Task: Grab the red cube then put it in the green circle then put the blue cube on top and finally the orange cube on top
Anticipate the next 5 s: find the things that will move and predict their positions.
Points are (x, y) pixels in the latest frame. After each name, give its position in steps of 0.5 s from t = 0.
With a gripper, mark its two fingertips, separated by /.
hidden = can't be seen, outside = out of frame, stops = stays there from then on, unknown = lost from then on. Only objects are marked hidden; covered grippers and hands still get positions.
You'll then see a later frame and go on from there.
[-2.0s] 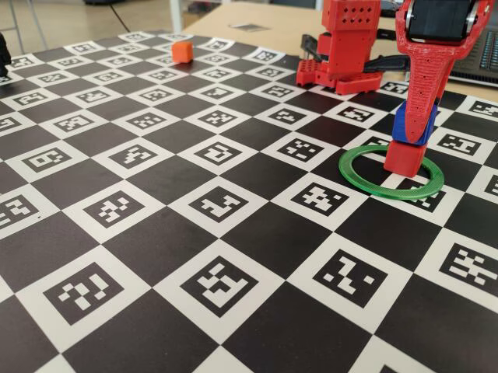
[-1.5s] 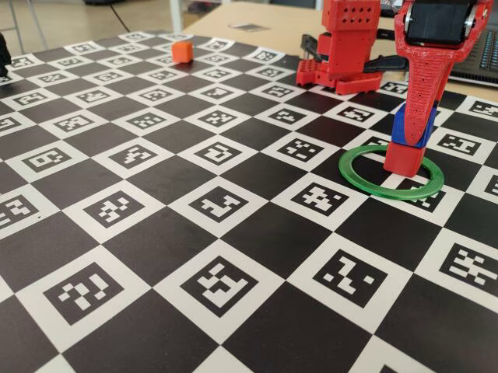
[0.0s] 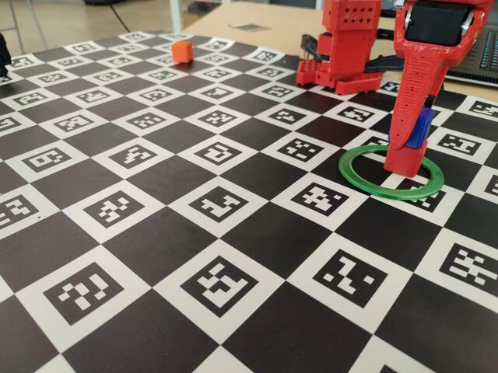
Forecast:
red robot gripper: (395, 148)/(419, 127) (409, 86)/(424, 71) (403, 18)/(416, 20) outside outside (139, 3)/(180, 0) (144, 9)/(183, 5) (151, 16)/(188, 12) (154, 26)/(190, 21) (157, 36)/(192, 31) (159, 44)/(193, 39)

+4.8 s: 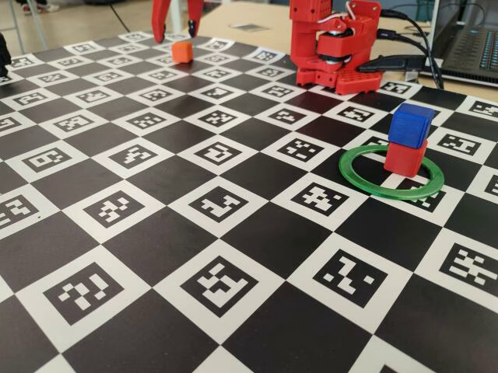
red robot gripper: (159, 42)/(193, 37) (159, 47)/(193, 42) (158, 51)/(191, 44) (160, 54)/(191, 47) (161, 58)/(191, 51) (165, 61)/(191, 54) (167, 62)/(190, 54) (172, 63)/(190, 54) (176, 64)/(190, 54) (180, 62)/(191, 54) (183, 62)/(193, 53)

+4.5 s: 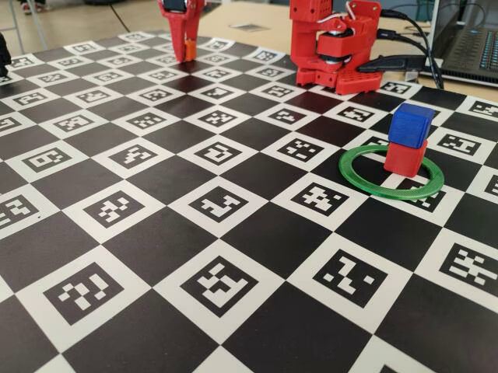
orange cube: (185, 51) (188, 50) (184, 32) (188, 9) (231, 15) (275, 21) (326, 28) (390, 37) (437, 50) (420, 72) (421, 63)
red robot gripper: (180, 62)/(191, 54) (183, 62)/(193, 53) (178, 44)/(190, 36) (180, 22)/(195, 14) (219, 32)/(240, 21) (258, 41)/(284, 28) (307, 51)/(337, 35) (372, 60)/(400, 43) (420, 74)/(447, 54) (404, 95)/(429, 75) (405, 87)/(430, 67)

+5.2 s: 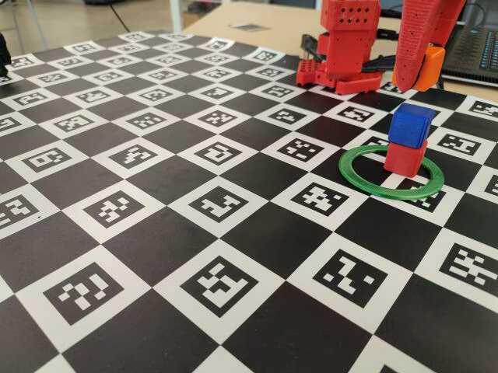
orange cube: (419, 68) (419, 75) (427, 78) (429, 82) (429, 85) (427, 87) (423, 88) (421, 91) stops
red robot gripper: (403, 90)/(428, 71) (406, 99)/(429, 78) (416, 101)/(435, 81) (418, 105)/(437, 85) (418, 109)/(437, 89) (418, 111)/(435, 91) (413, 112)/(431, 92) (411, 114)/(428, 94) (410, 116)/(427, 96) (409, 117)/(427, 96) (402, 121)/(427, 96)

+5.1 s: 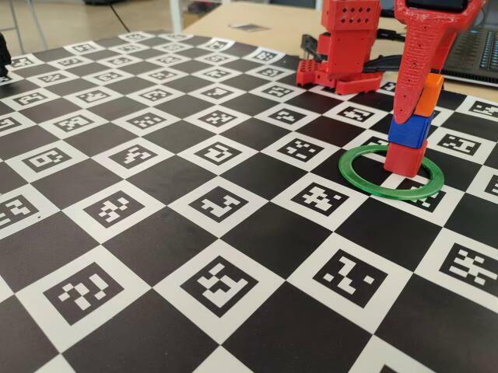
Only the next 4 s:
red robot gripper: (400, 122)/(426, 96) (394, 121)/(427, 95) (405, 92)/(437, 68) (327, 51)/(342, 37) (248, 10)/(248, 6) (221, 18)/(217, 16) (229, 37)/(225, 34) (254, 79)/(250, 78) (258, 96)/(252, 96)

